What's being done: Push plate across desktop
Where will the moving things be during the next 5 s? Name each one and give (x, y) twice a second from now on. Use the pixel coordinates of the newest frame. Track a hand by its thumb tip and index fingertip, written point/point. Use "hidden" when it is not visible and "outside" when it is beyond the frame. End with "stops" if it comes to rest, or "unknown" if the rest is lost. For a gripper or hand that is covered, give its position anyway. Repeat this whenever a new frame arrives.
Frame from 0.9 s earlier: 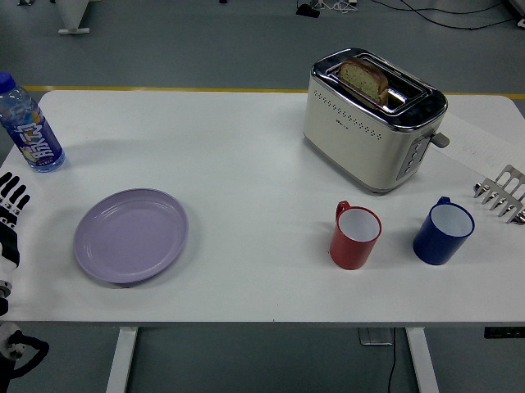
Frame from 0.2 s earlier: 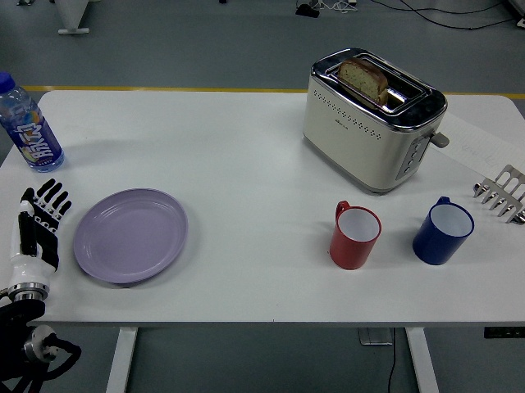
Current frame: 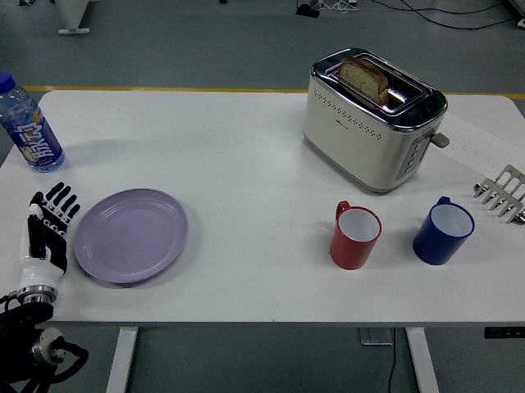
purple plate: (130, 236) (136, 234) (150, 230) (172, 236) (195, 243) (217, 252) (236, 258) (247, 265) stops
black and white robot hand: (39, 193)/(62, 183) (55, 192)/(77, 181) (70, 189)/(92, 179) (96, 191)/(118, 181) (119, 192)/(142, 183) (140, 195)/(164, 186) (159, 198)/(185, 189) (171, 201)/(197, 193) (155, 192)/(181, 182) (88, 163)/(111, 154) (25, 152)/(33, 143)

